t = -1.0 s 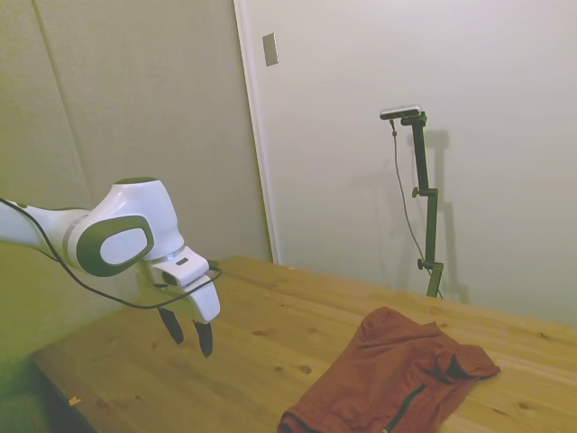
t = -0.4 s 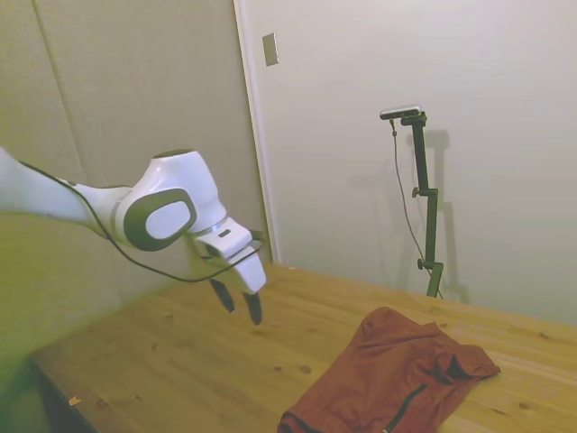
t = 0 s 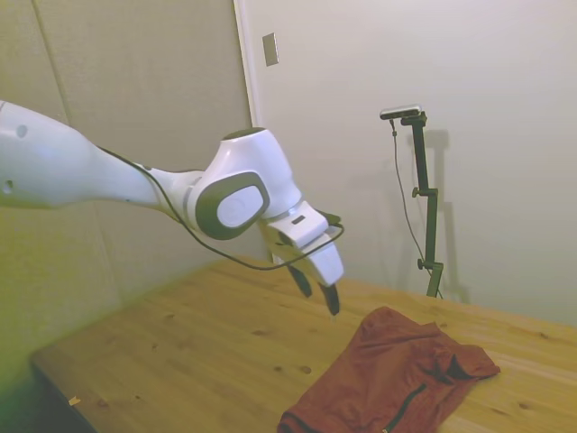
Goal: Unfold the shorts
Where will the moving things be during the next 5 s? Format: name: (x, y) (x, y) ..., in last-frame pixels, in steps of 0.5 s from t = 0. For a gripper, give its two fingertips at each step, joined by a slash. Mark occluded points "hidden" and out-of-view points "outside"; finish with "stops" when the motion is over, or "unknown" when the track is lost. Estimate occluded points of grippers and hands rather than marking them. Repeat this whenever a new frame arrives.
rust-red shorts: (389, 379) (389, 379) (389, 379) (389, 379) (389, 379) (389, 379) (389, 376) (378, 367) (374, 367) stops
gripper: (342, 312)/(318, 295) (429, 339)/(402, 313) (465, 376)/(439, 342) (460, 382)/(437, 347) (455, 374)/(441, 353) (456, 370)/(441, 349) (426, 320)/(426, 320) (337, 266)/(337, 266) (294, 287)/(294, 287) (287, 289)/(287, 289) (294, 278)/(288, 278)

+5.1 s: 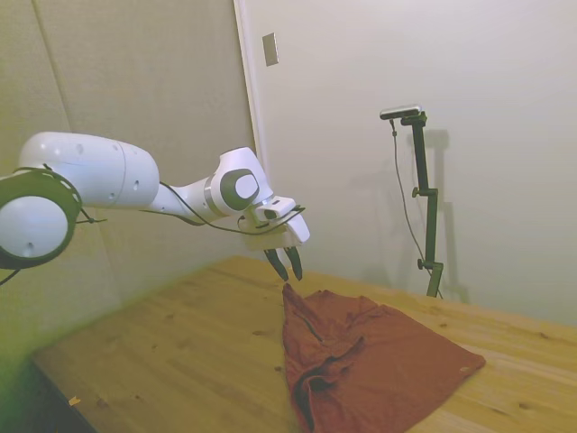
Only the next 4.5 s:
rust-red shorts: (370, 365) (370, 365) (370, 365) (370, 365) (370, 365) (371, 365) (372, 364) (358, 364) (343, 363) (331, 363)
gripper: (298, 276)/(288, 277) (337, 306)/(312, 306) (366, 328)/(330, 327) (374, 341)/(338, 338) (372, 345)/(338, 341) (365, 345)/(345, 343) (356, 340)/(352, 339) (315, 314)/(315, 314) (227, 328)/(227, 328) (218, 348)/(218, 348)

